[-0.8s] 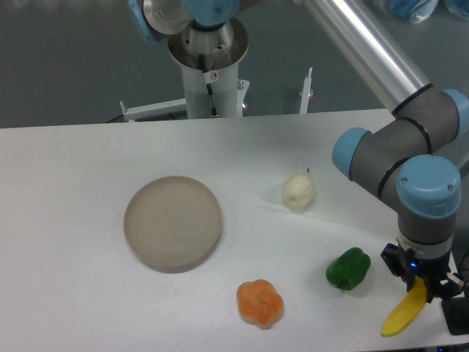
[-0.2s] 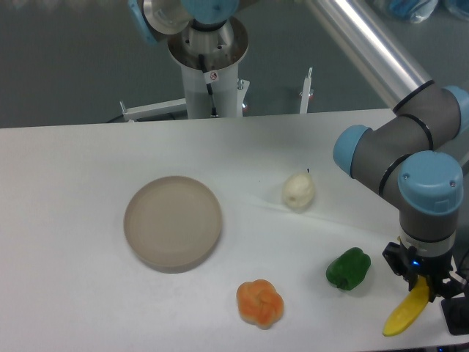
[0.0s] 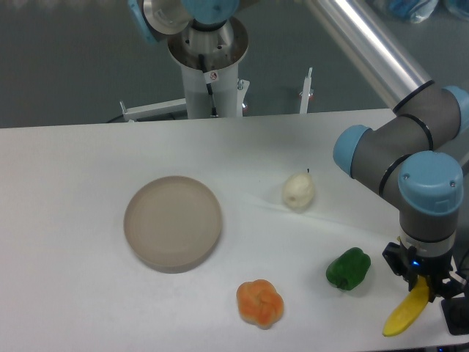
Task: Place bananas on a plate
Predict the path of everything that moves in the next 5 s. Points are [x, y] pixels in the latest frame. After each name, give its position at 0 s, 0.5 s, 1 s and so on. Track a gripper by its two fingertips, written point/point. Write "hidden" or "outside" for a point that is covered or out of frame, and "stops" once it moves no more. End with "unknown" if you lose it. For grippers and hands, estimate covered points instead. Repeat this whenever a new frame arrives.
yellow banana: [415, 288] [411, 283] [374, 272] [321, 267] [262, 236] [218, 221] [186, 216] [184, 219] [182, 222] stops
gripper: [428, 296]/[418, 291] [427, 294]/[417, 289] [394, 276]/[384, 271] [325, 276]/[315, 272] [277, 244]/[268, 240] [225, 221]/[217, 219] [194, 219]/[186, 215] [186, 219]/[179, 216] [186, 223]/[179, 219] [187, 228]/[180, 225] [191, 230]/[176, 222]

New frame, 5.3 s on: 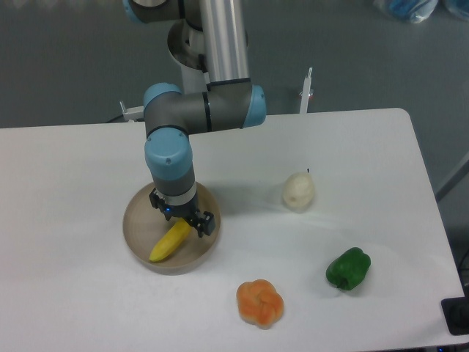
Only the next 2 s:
gripper: [200, 232]/[171, 217] [231, 235]/[195, 221] [296, 244]/[256, 228] [332, 245]/[292, 228] [335, 244]/[295, 227]

